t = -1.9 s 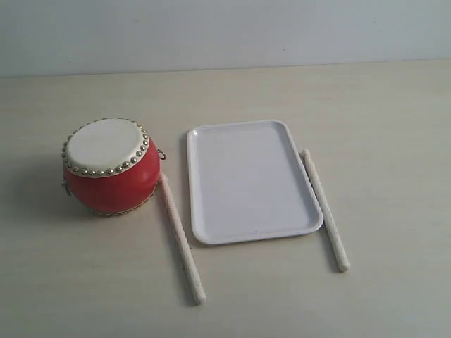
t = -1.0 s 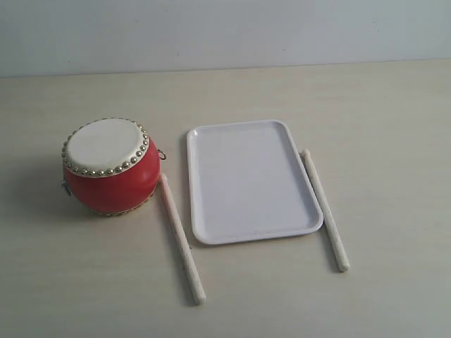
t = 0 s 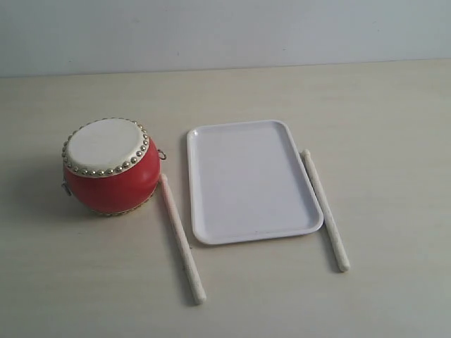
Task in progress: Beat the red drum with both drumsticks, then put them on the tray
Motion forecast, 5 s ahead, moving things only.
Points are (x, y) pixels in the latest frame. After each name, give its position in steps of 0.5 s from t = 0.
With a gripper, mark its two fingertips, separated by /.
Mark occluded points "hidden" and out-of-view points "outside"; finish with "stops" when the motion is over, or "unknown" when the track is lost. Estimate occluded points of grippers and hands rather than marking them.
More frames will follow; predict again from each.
robot's right gripper: outside outside (391, 145)/(391, 145) (342, 221)/(344, 220) (326, 228)/(344, 221) (334, 231)/(362, 219) (324, 240)/(353, 230) (322, 240)/(351, 231) (321, 248)/(350, 240) stops

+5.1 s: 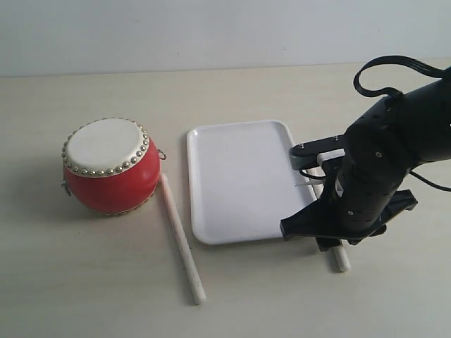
wooden drumstick: (325, 210) (325, 210) (325, 210) (325, 210) (325, 210) (323, 215) (359, 174) (395, 134) (431, 93) (426, 97) (420, 102)
wooden drumstick: (182, 239) (182, 239) (182, 239) (182, 239) (182, 239) (142, 242) stops
white rectangular tray: (251, 182) (251, 182) (251, 182) (251, 182) (251, 182) (235, 184) stops
robot's right gripper: (318, 246)/(347, 239) (321, 248)/(350, 241) (320, 248)/(350, 241) (325, 249)/(347, 244) (324, 252)/(345, 247) (332, 252)/(345, 250) (379, 209)/(394, 206) outside outside outside outside

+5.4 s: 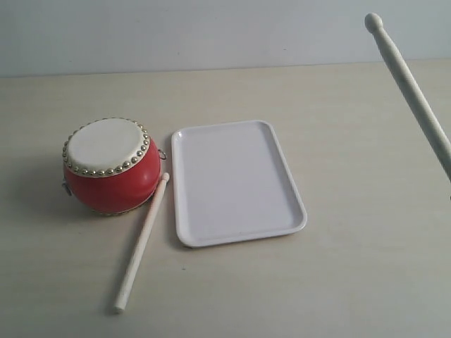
wooden drumstick: (416, 106) (416, 104) (416, 104) (416, 104) (416, 104) (416, 104) (374, 138) (245, 146) (185, 135) (169, 130) (169, 106)
wooden drumstick: (142, 242) (142, 242) (142, 242) (142, 242) (143, 243) (150, 221) (45, 100) (22, 108) (24, 129) (18, 121) (21, 122)
white rectangular tray: (235, 184) (235, 184) (235, 184) (236, 184) (244, 184) stops
robot's left gripper: outside (96, 240)/(127, 245) (123, 254)/(157, 263) (118, 273)/(152, 281) (129, 276)/(142, 280) (137, 256)/(151, 259) (56, 166)/(71, 171) outside outside outside outside
robot's right gripper: outside outside outside outside outside outside (429, 218)/(442, 208) (266, 183)/(275, 173) (218, 172)/(227, 163) (203, 163)/(212, 154) (204, 192)/(214, 183)

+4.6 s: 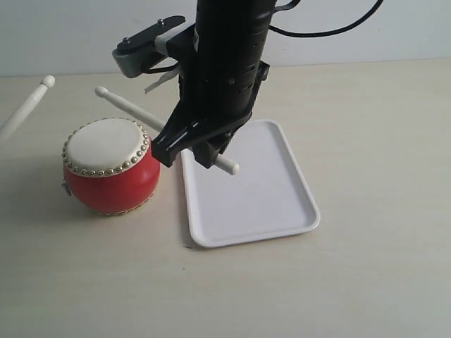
wooden drumstick: (167, 130) (169, 100) (174, 114) (180, 140) (186, 165) (181, 132) (177, 99) (188, 166) (185, 68) (203, 64) (288, 100)
wooden drumstick: (17, 118) (22, 123) (20, 116) (17, 107) (14, 98) (15, 107) (17, 117) (13, 105) (25, 159) (34, 182) (15, 122)
robot's left gripper: outside outside outside outside outside outside/(7, 246) outside outside outside/(7, 231) (8, 228)/(20, 234) (4, 181)/(17, 186)
robot's right gripper: (202, 164)/(212, 155) (203, 169)/(213, 160) (235, 126)/(246, 116) (223, 164)/(233, 154) (224, 211)/(232, 201) (234, 111)/(245, 100) (219, 157)/(230, 147) (224, 222)/(232, 213) (227, 131)/(238, 120) (241, 121)/(251, 110) (301, 155)/(313, 150)

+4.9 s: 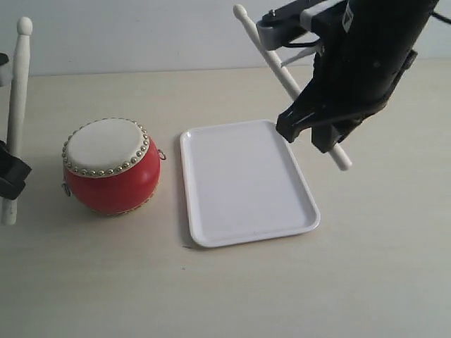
wooden drumstick: (292, 88) (273, 150) (268, 156) (267, 165) (267, 171) (270, 173) stops
wooden drumstick: (16, 121) (11, 127) (11, 127) (12, 126) (16, 122) (52, 124) (96, 133) (116, 149) (117, 145) (118, 141) (118, 137)
robot's left gripper: (7, 182)/(20, 188) (2, 189)/(15, 195) (2, 189)/(16, 194) (5, 189)/(18, 195) (5, 189)/(18, 194) (74, 193)/(85, 197) (120, 213)/(127, 218) (135, 216)/(141, 222) (142, 214)/(147, 221) (146, 209)/(150, 216) (146, 204)/(154, 216)
robot's right gripper: (318, 147)/(329, 140) (283, 192)/(293, 189) (279, 198)/(289, 195) (278, 204)/(288, 201) (274, 206)/(292, 201) (281, 137)/(301, 132) (207, 129)/(222, 119) (129, 155)/(153, 132) (113, 155)/(138, 131) (110, 161)/(123, 147) (108, 158)/(115, 151)

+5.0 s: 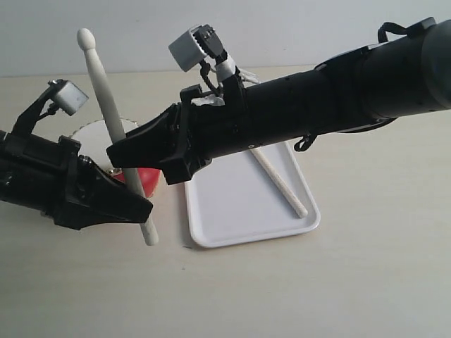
wooden drumstick: (118, 137) (163, 146) (208, 154) (252, 163) (253, 163) (253, 170) (256, 177) stops
robot's left gripper: (146, 204)/(154, 216) (144, 199)/(161, 218) (146, 209)/(147, 209) (146, 206)/(146, 207) (145, 206)/(146, 207) (145, 207)/(145, 207) (144, 204)/(144, 204) (20, 112)/(21, 112) outside outside outside
robot's right gripper: (108, 158)/(115, 151) (132, 114)/(141, 111) (224, 124)/(234, 122) (242, 166)/(251, 163) (243, 167)/(252, 165) (243, 172)/(255, 169) (244, 168)/(254, 164) (305, 83)/(305, 83) (426, 114)/(426, 114) outside outside

